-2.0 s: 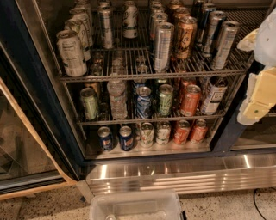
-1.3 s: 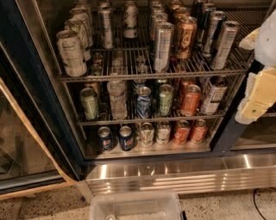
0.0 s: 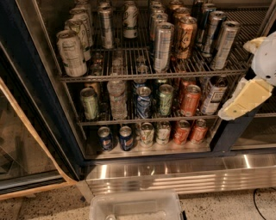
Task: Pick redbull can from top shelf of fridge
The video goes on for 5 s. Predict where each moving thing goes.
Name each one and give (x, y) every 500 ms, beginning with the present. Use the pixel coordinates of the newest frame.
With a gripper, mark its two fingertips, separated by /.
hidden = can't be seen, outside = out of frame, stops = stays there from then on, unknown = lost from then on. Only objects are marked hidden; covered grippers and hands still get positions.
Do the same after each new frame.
white gripper with yellow fingers: (220, 114)/(244, 46) (215, 112)/(252, 48) (211, 108)/(257, 48) (205, 104)/(259, 48) (195, 98)/(254, 51) (188, 94)/(252, 52) (188, 93)/(253, 51) (186, 86)/(255, 50) (184, 79)/(256, 49) (184, 70)/(247, 50) (192, 65)/(231, 57)

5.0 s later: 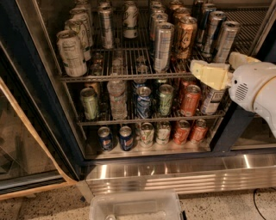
white gripper with yellow fingers: (192, 65)/(231, 57) (187, 69)/(237, 60) (188, 69)/(235, 60) (183, 73)/(245, 60) (185, 72)/(243, 60) (189, 69)/(234, 60) (191, 64)/(233, 56) (191, 58)/(235, 52) (191, 53)/(237, 47) (191, 52)/(237, 46) (192, 50)/(238, 44)

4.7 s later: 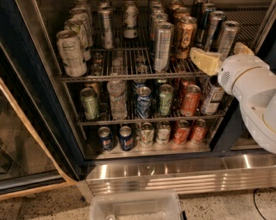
white gripper with yellow fingers: (191, 52)/(237, 46) (192, 50)/(238, 44) (193, 50)/(239, 43) (193, 50)/(239, 44) (193, 50)/(239, 43) (194, 49)/(240, 41) (194, 49)/(240, 42) (195, 49)/(241, 42) (197, 46)/(243, 40) (201, 44)/(242, 40) (210, 43)/(235, 40)

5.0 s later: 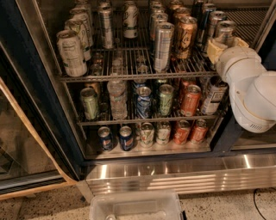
silver and blue Red Bull can: (222, 45) (222, 45) (222, 45) (222, 44) (221, 42) (220, 38) (220, 37) (220, 41) (216, 46) (212, 48) (207, 50)
white gripper with yellow fingers: (210, 43)/(235, 40) (210, 43)/(235, 40) (210, 43)/(235, 40) (210, 42)/(235, 40) (208, 39)/(234, 37) (206, 35)/(233, 33) (206, 34)/(234, 32) (205, 37)/(234, 36) (201, 43)/(229, 40) (197, 45)/(225, 42) (192, 47)/(220, 44)

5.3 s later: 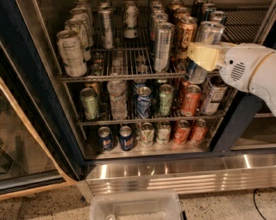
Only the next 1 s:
silver and blue Red Bull can: (204, 52) (198, 55) (193, 58)
white gripper with yellow fingers: (190, 49)/(217, 45) (183, 51)/(211, 48) (178, 54)/(207, 50)

